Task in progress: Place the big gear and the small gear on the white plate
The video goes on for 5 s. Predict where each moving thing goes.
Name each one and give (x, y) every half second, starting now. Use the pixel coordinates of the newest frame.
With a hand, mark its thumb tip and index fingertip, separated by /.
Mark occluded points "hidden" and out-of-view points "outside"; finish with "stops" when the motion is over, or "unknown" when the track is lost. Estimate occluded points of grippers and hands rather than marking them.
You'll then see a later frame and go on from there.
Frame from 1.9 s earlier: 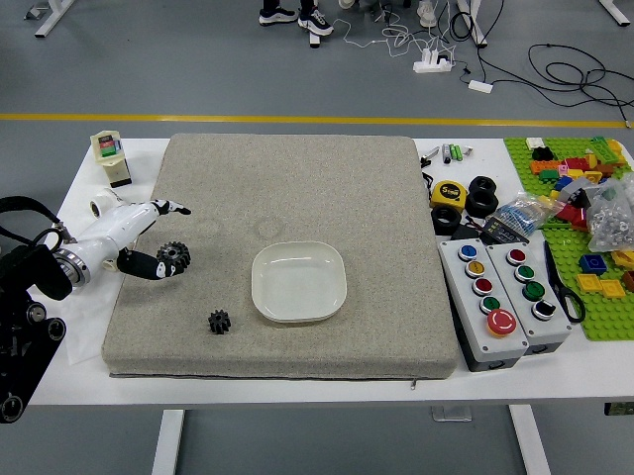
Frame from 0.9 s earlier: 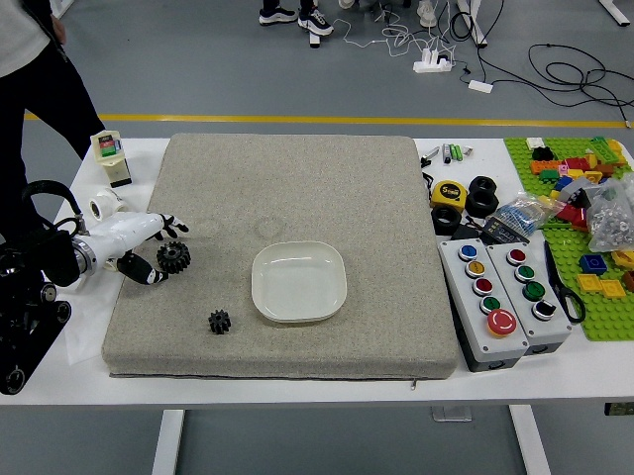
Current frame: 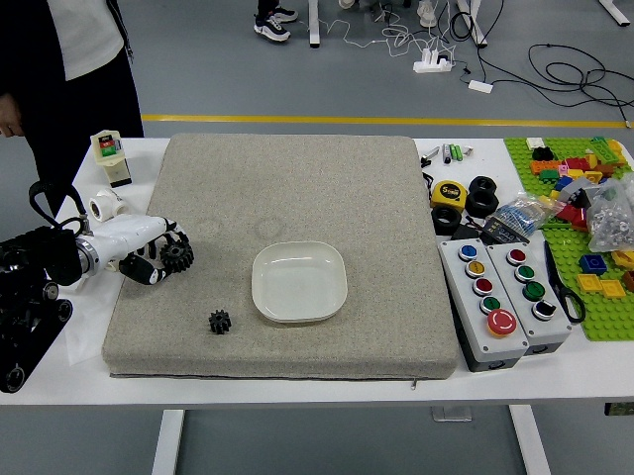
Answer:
big black gear: (176, 256) (197, 236) (275, 260) (289, 277) (282, 283) stops
small black gear: (219, 322) (219, 322) (219, 322) (219, 322) (219, 322) (219, 322) (220, 321) (224, 318) (226, 318) (227, 299) (251, 275)
white and black robot hand: (166, 272)/(186, 240) (189, 251)/(208, 219) (263, 274)/(290, 243) (280, 292)/(304, 255) (276, 309)/(299, 246) (232, 316)/(259, 254) (212, 337)/(248, 285) (214, 328)/(237, 300) (214, 325)/(236, 305) (215, 306)/(236, 288) (239, 279)/(259, 263)
human hand on the left: (23, 130)/(20, 136) (29, 133)/(26, 143) (39, 138)/(38, 151) (42, 140)/(41, 152) (45, 140)/(44, 152) (43, 139)/(43, 152) (44, 140)/(43, 153) (45, 141)/(44, 153) (46, 142)/(45, 153) (46, 142)/(46, 154) (40, 144)/(39, 156)

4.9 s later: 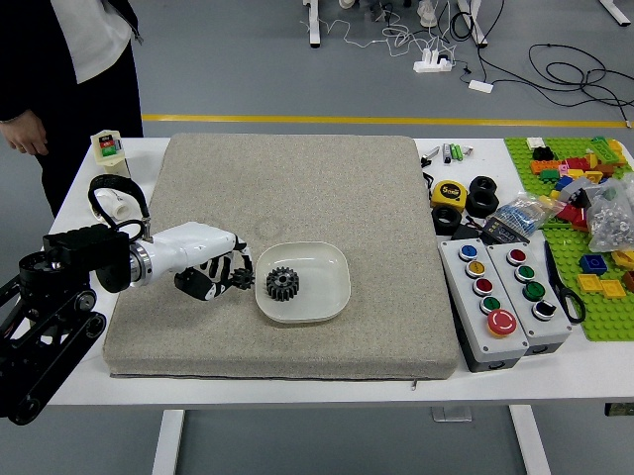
small black gear: (242, 279) (287, 256) (322, 267) (326, 280) stops
white and black robot hand: (230, 283)/(250, 268) (274, 261)/(295, 244) (310, 270)/(331, 256) (320, 294)/(347, 248) (319, 272)/(334, 206) (301, 231)/(290, 183) (248, 214)/(237, 198) (208, 203)/(204, 202) (178, 196)/(181, 204) (170, 194)/(174, 204) (156, 185)/(156, 185)
human hand on the left: (47, 142)/(46, 154) (14, 152)/(12, 163) outside outside outside outside outside outside outside outside outside
human hand on the right: outside outside (87, 42)/(96, 48) (60, 46)/(68, 55) outside outside outside outside outside outside outside

